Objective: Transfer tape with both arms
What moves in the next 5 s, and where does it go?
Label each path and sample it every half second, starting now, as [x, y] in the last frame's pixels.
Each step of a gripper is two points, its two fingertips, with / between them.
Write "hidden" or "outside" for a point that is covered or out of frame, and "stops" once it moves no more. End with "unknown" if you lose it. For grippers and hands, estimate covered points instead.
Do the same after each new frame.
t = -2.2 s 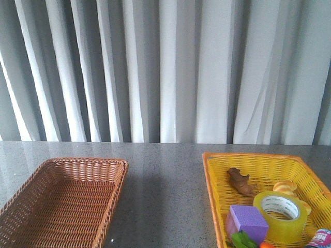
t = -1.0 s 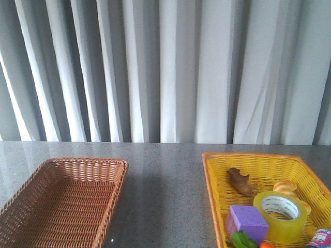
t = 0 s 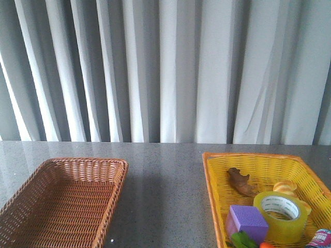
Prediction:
yellow tape roll: [280, 217] [280, 217] [280, 217] [280, 217] [280, 217] [280, 217] [280, 217] [280, 217] [279, 218] [256, 216] [220, 211]
robot's right gripper: outside outside [325, 146]/[330, 145] [305, 161]/outside [292, 168]/[329, 162] [294, 200]/[326, 202] [291, 212]/[320, 214] [283, 212]/[310, 215] [290, 216]/[301, 217] [294, 214]/[303, 214] [287, 165]/[296, 164]

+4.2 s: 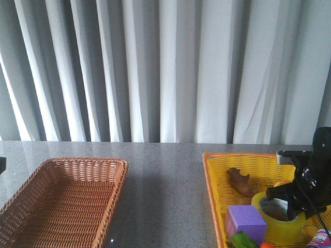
yellow tape roll: [278, 218] [242, 214] [205, 210] [170, 206] [166, 224] stops
robot's left gripper: outside outside outside outside outside outside outside outside outside outside/[8, 173] [61, 106]/[88, 113]
robot's right gripper: [292, 217]/[300, 217] [299, 195]/[308, 195] [241, 157]/[249, 155] [182, 194]/[189, 191] [179, 217]/[185, 214] [173, 216]/[186, 209] [155, 176]/[171, 168] [224, 104]/[241, 101] [316, 141]/[316, 140] outside outside

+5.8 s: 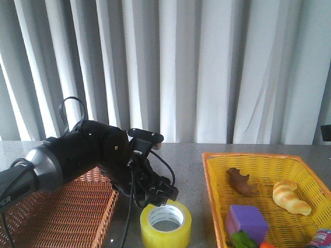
yellow tape roll: [166, 225] [166, 225] [166, 225] [166, 226] [173, 201] [150, 152] [112, 129] [63, 151] [61, 184] [64, 196] [68, 206]
robot's left gripper: [143, 192]/[163, 199] [143, 208]/[163, 216] [144, 215]/[164, 220] [148, 217]/[155, 219] [152, 201]/[160, 202] [147, 127]/[155, 128] [80, 107]/[88, 107] [42, 145]/[50, 144] [41, 179]/[49, 178] [48, 192]/[55, 191] [50, 198]/[58, 198]

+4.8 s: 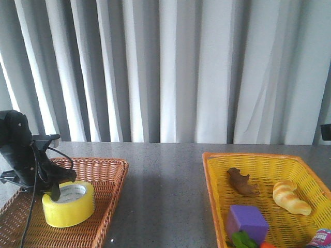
robot's left gripper: [51, 197]/[58, 196] [50, 199]/[59, 199] [48, 198]/[68, 197] [45, 80]/[62, 77] [24, 39]/[24, 39] [24, 39]/[24, 39] [12, 34]/[12, 34] outside outside outside outside

